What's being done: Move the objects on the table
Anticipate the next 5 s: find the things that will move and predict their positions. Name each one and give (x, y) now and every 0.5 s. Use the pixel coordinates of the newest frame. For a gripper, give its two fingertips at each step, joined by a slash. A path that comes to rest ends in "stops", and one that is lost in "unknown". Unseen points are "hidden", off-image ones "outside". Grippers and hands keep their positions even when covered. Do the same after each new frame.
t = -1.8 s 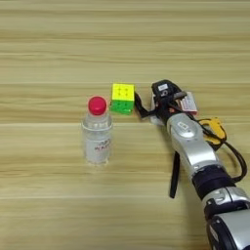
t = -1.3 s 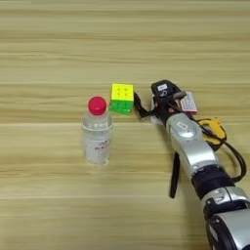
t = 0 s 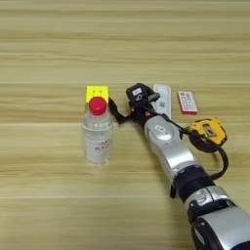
yellow and black tape measure: (207, 135) (207, 135) (207, 135) (207, 135) (207, 135) (207, 135) (207, 135) (207, 134) (202, 127) (176, 99) (147, 90)
robot gripper: (109, 97)/(139, 83) (129, 80)/(161, 69) (158, 92)/(196, 84) (179, 104)/(221, 100) (185, 115)/(227, 114) (187, 122)/(228, 124) (186, 127)/(227, 128) (186, 126)/(223, 128) (180, 120)/(218, 120) (155, 96)/(192, 92) (128, 89)/(161, 81)

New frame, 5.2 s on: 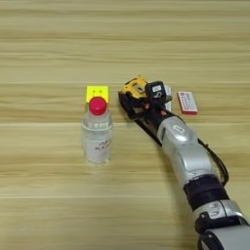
yellow and black tape measure: (137, 92) (129, 97) (125, 100) (126, 100) stops
robot gripper: (119, 91)/(151, 83) (113, 98)/(143, 89) (114, 99)/(145, 90) (127, 92)/(160, 85) (140, 85)/(175, 80) (146, 91)/(182, 88) (146, 106)/(183, 104) (146, 105)/(180, 103) (147, 105)/(177, 102) (150, 105)/(174, 102) (155, 103)/(175, 100)

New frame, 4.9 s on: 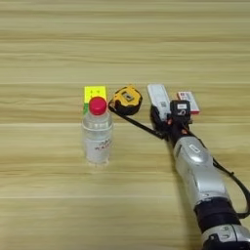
white rectangular case: (161, 104) (178, 94) (197, 89) (219, 103) (226, 111) stops
robot gripper: (152, 105)/(172, 102) (168, 95)/(189, 93) (185, 89)/(208, 88) (207, 102)/(230, 102) (213, 110)/(236, 109) (211, 109)/(239, 109) (208, 101)/(242, 103) (191, 91)/(230, 92) (175, 93)/(212, 92) (168, 98)/(204, 95) (169, 100)/(197, 96)

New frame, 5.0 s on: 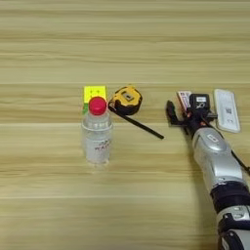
small red and white box: (188, 103) (184, 102) (159, 105) (150, 105) stops
robot gripper: (169, 100)/(197, 96) (175, 99)/(191, 97) (152, 104)/(168, 100) (141, 106)/(157, 102) (137, 107)/(158, 101) (140, 106)/(172, 100) (135, 127)/(169, 117) (124, 149)/(158, 133) (110, 164)/(143, 140) (97, 167)/(128, 139) (86, 162)/(116, 132)

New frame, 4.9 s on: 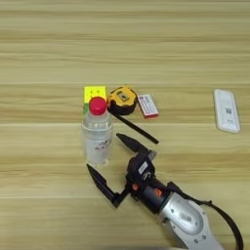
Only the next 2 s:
robot gripper: (87, 164)/(116, 134) (83, 154)/(114, 125) (82, 148)/(112, 123) (83, 143)/(110, 122) (83, 139)/(109, 121)

